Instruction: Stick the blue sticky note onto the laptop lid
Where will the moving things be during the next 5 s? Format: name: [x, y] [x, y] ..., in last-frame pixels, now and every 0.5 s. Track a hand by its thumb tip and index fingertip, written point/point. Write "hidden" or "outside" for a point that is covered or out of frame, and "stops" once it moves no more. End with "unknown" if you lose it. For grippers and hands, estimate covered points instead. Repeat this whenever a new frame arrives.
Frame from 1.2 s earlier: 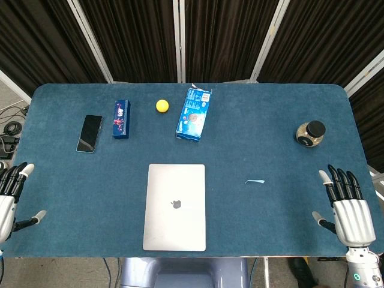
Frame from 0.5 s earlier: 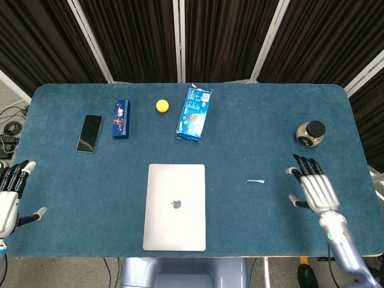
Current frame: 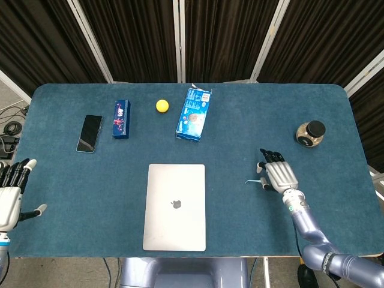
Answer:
light blue sticky note: [255, 181] [255, 181] [255, 181] [255, 182] [245, 184] [227, 185] hidden [174, 199] hidden [159, 183] [159, 182]
left robot hand: [46, 205]/[35, 160] [47, 205]/[37, 160] [47, 205]/[36, 160] [47, 205]/[36, 160] [47, 205]/[36, 160] [46, 204]/[35, 159] [44, 203]/[32, 158] [44, 202]/[32, 157] [45, 203]/[33, 157] [49, 203]/[38, 158] [56, 202]/[50, 157]
right robot hand: [262, 179]/[258, 172] [260, 184]/[257, 178] [261, 183]/[259, 178] [261, 182]/[259, 179] [250, 181]/[248, 178] [223, 180]/[220, 177] [182, 185]/[179, 182] [170, 192]/[165, 189] [164, 189]/[156, 183] [192, 183]/[178, 168] [261, 178]/[239, 146]

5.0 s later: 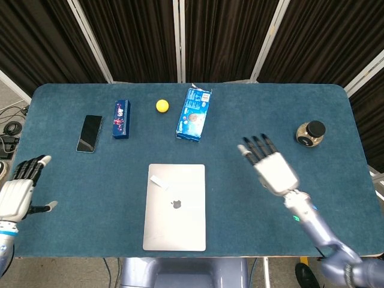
left robot hand: [56, 202]/[50, 157] [96, 176]/[110, 170] [136, 180]/[145, 177] [154, 187]/[161, 184] [161, 189]/[167, 188] [160, 189]/[166, 188] [160, 190]/[166, 189] [160, 190]/[166, 190] [160, 189]/[166, 189] [162, 189]/[168, 187] [163, 190]/[170, 187]
right robot hand: [261, 178]/[239, 146] [301, 199]/[297, 159] [306, 203]/[307, 162] [310, 201]/[313, 161] [311, 200]/[316, 160] stops

